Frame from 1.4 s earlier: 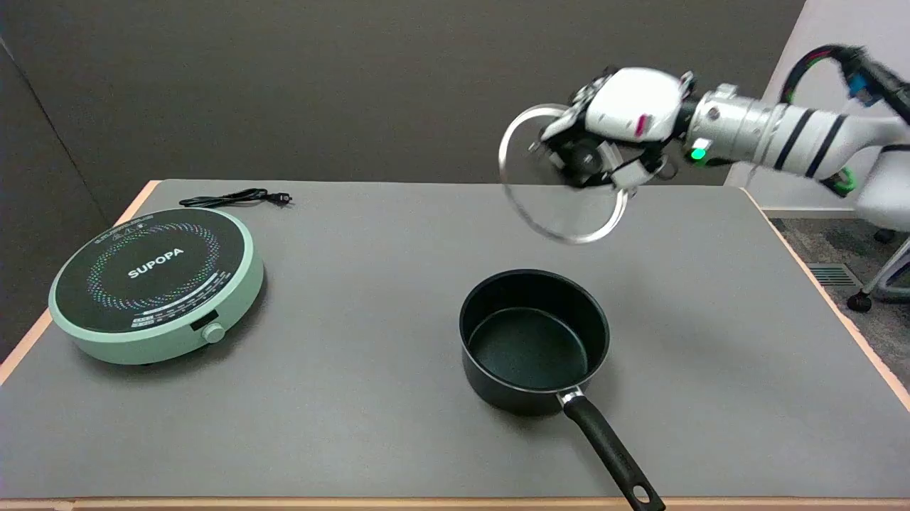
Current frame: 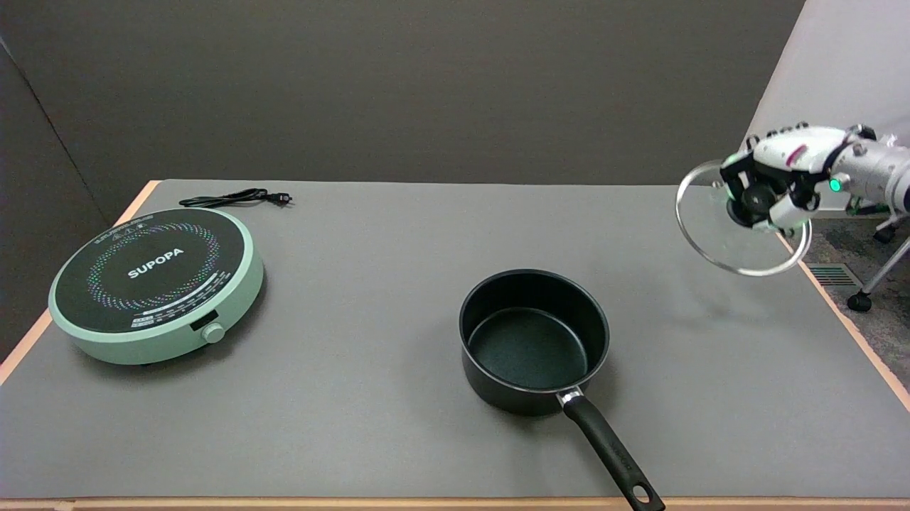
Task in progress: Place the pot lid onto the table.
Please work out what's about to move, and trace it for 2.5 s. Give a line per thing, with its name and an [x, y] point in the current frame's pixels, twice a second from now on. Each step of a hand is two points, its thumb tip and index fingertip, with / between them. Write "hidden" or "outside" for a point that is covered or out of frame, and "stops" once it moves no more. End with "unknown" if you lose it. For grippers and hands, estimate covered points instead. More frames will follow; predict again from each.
glass pot lid: [744, 219] [750, 272] [754, 301] [744, 299] [729, 295] [715, 292]
white five-fingered robot hand: [762, 223]/[738, 204] [766, 275]/[745, 258] [769, 301]/[746, 284] [758, 298]/[735, 282] [744, 292]/[719, 277] [707, 277]/[687, 219]

